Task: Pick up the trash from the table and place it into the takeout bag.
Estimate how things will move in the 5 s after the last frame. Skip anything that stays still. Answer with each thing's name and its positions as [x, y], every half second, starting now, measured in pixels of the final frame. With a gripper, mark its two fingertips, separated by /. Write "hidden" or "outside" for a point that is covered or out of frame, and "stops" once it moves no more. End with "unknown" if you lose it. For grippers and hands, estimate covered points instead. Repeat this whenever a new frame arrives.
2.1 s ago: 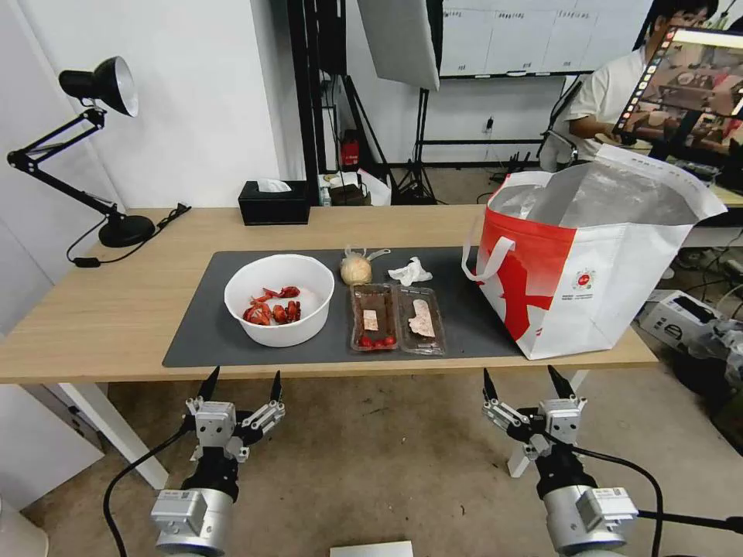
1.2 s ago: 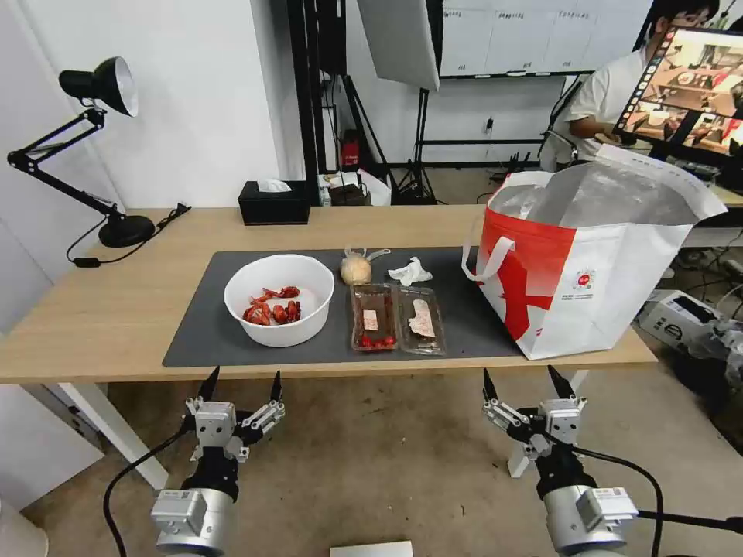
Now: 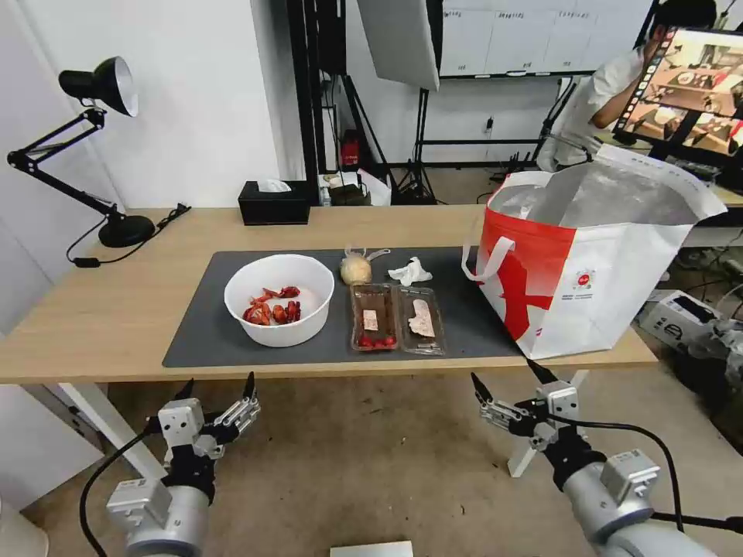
robot's left gripper: [190, 383]/[252, 373] [189, 382]/[252, 372] [185, 384]/[248, 375] [184, 387]/[247, 377] [180, 388]/[243, 378] [179, 391]/[241, 380] stops
robot's right gripper: [530, 362]/[474, 374] [489, 358]/[450, 342] [453, 355]/[437, 316] [430, 356]/[415, 315] [414, 355]/[401, 314] [410, 357]/[397, 316] [409, 359]/[395, 317] [406, 355]/[393, 314] [407, 352]/[394, 311] [408, 350]/[396, 309] [418, 338]/[406, 296]

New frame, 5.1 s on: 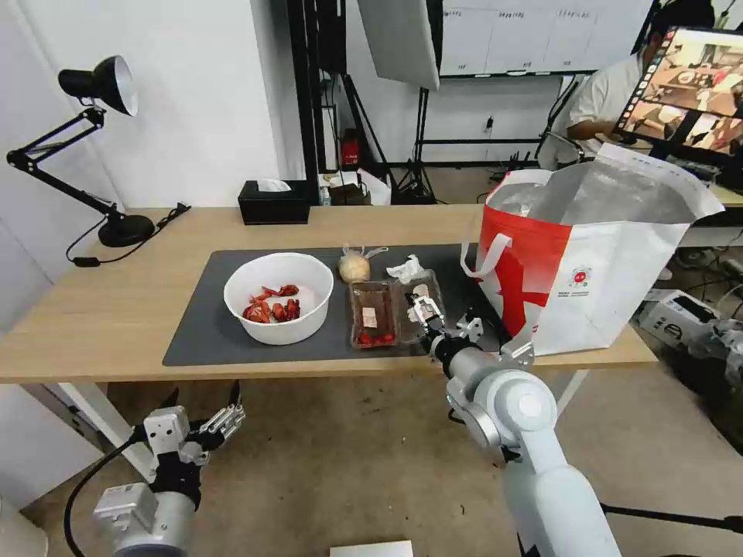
clear plastic clamshell box: [395, 312] [388, 312] [381, 311] [375, 311] [374, 312] [374, 312] [373, 312] [372, 313] [371, 314] stops
robot's left gripper: [175, 393]/[237, 382] [175, 393]/[237, 381] [166, 394]/[230, 381] [165, 394]/[228, 381] [167, 384]/[230, 372] [178, 360]/[237, 352] [211, 333]/[263, 329] [278, 344]/[312, 332] [302, 330]/[331, 312] [321, 331]/[352, 312] [334, 329]/[366, 309]
robot's right gripper: [422, 334]/[409, 293] [425, 314]/[410, 274] [392, 304]/[374, 266] [377, 315]/[357, 278] [399, 240]/[359, 234] [369, 240]/[352, 256] [366, 271]/[366, 272] [364, 281]/[364, 281] [360, 282]/[359, 282] [366, 284]/[366, 284] [370, 286]/[370, 286]

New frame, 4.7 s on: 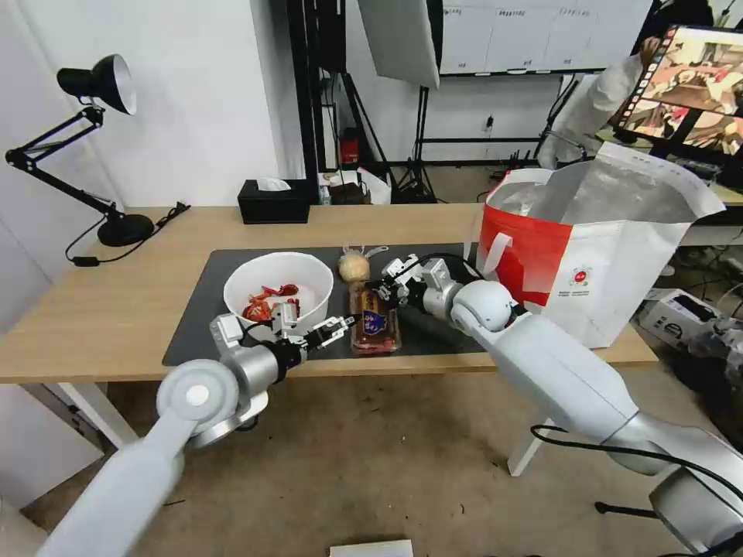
clear plastic clamshell box: [374, 318] [375, 319] [375, 319] [376, 320] [375, 320] [373, 320] [371, 319] [374, 305] [378, 287] [379, 259] [378, 208]
robot's left gripper: [329, 333]/[361, 314] [336, 330]/[369, 311] [334, 332]/[368, 314] [340, 337]/[375, 320] [348, 335]/[369, 325] [360, 334]/[362, 333] [361, 327]/[361, 327] [364, 315]/[364, 315] [371, 292]/[371, 292] [367, 262]/[367, 262] [360, 219]/[360, 219]
robot's right gripper: [368, 285]/[368, 285] [371, 286]/[370, 286] [369, 287]/[369, 288] [371, 288]/[371, 288] [372, 289]/[372, 289] [374, 288]/[374, 288] [375, 285]/[374, 286] [401, 239]/[389, 246] [462, 267]/[425, 282] [499, 276]/[450, 293] [502, 317]/[450, 334]

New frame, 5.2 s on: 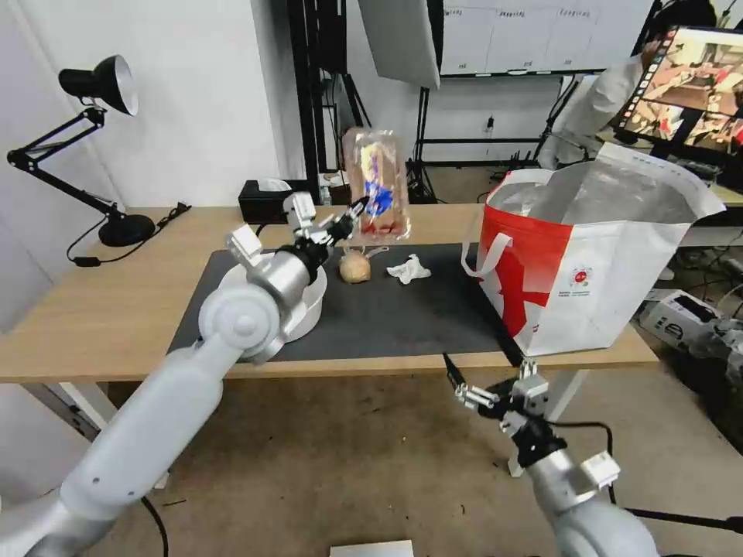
clear plastic clamshell box: [377, 187] [440, 143] [521, 149] [557, 155] [572, 164] [569, 167] hidden hidden hidden hidden hidden
robot's left gripper: [368, 193]/[369, 193] [437, 156]/[438, 155] [517, 161]/[517, 161] [536, 177]/[536, 177] [554, 177]/[554, 178] [539, 175]/[560, 178] [524, 172]/[580, 177] [489, 172]/[547, 177] [421, 183]/[473, 198] [327, 226]/[375, 237] [251, 316]/[302, 331]
robot's right gripper: [497, 341]/[446, 358] [497, 370]/[442, 389] [482, 385]/[428, 406] [478, 387]/[425, 408] [476, 389]/[424, 410] [474, 391]/[422, 412] [474, 392]/[422, 413] [476, 389]/[423, 410] [467, 388]/[415, 410] [481, 373]/[426, 393] [515, 356]/[462, 369]

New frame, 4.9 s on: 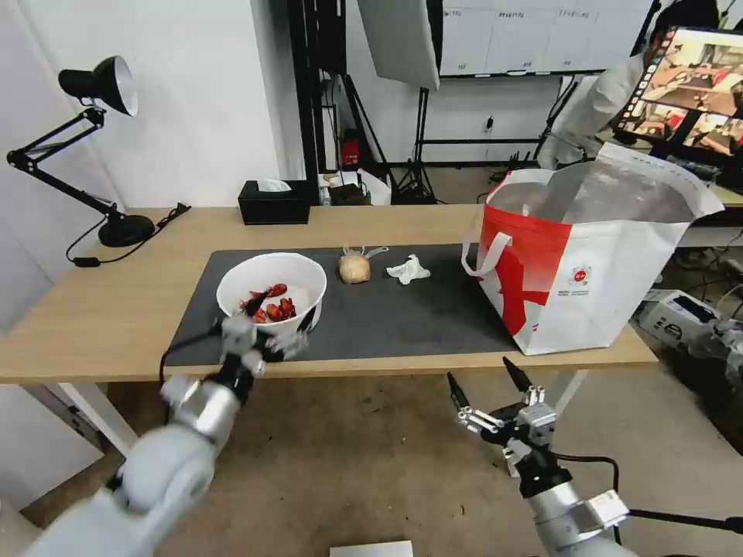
robot's left gripper: [260, 302]/[310, 317] [225, 355]/[277, 367] [229, 361]/[281, 371] [234, 360]/[286, 370] [235, 362]/[287, 371] [241, 363]/[292, 373] [239, 362]/[291, 372] [236, 362]/[288, 371] [234, 363]/[286, 371] [234, 364]/[286, 372] [233, 370]/[285, 378]
robot's right gripper: [508, 358]/[454, 372] [525, 364]/[472, 377] [523, 367]/[471, 379] [522, 367]/[470, 379] [522, 367]/[469, 379] [497, 338]/[445, 356] [457, 290]/[411, 315] [423, 264]/[380, 278] [429, 254]/[386, 258] [434, 258]/[392, 259] [437, 261]/[397, 262]

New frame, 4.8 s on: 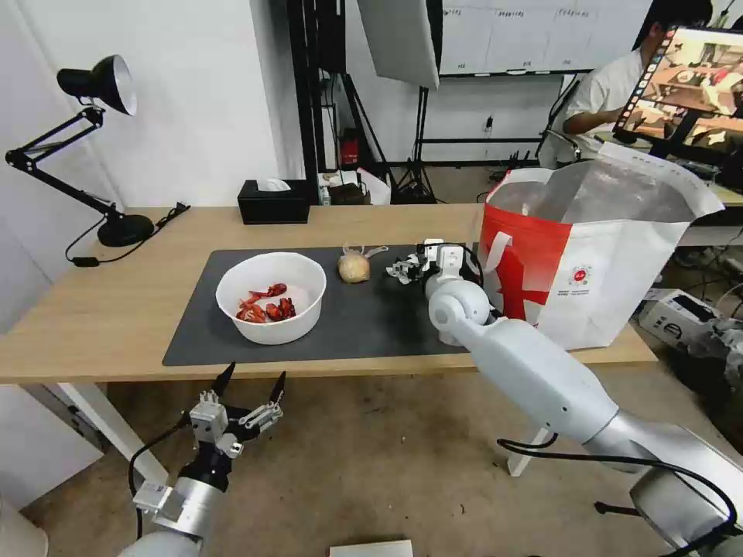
crumpled white tissue: [409, 270] [409, 270] [409, 270] [409, 270] [409, 270] [413, 269] [420, 261] [427, 242] [452, 197] [511, 166] [571, 156]
robot's left gripper: [232, 366]/[284, 375] [237, 372]/[289, 381] [237, 373]/[290, 381] [239, 374]/[291, 382] [241, 375]/[293, 383] [240, 374]/[292, 382] [243, 378]/[295, 385] [236, 372]/[290, 379] stops
robot's right gripper: [439, 259]/[398, 259] [437, 264]/[398, 265] [432, 266]/[395, 267] [427, 265]/[390, 266] [427, 268]/[396, 270] [417, 270]/[405, 271] [416, 268]/[415, 268] [423, 240]/[423, 240] [439, 203]/[439, 203] [528, 138]/[528, 138] [571, 167]/[561, 165]

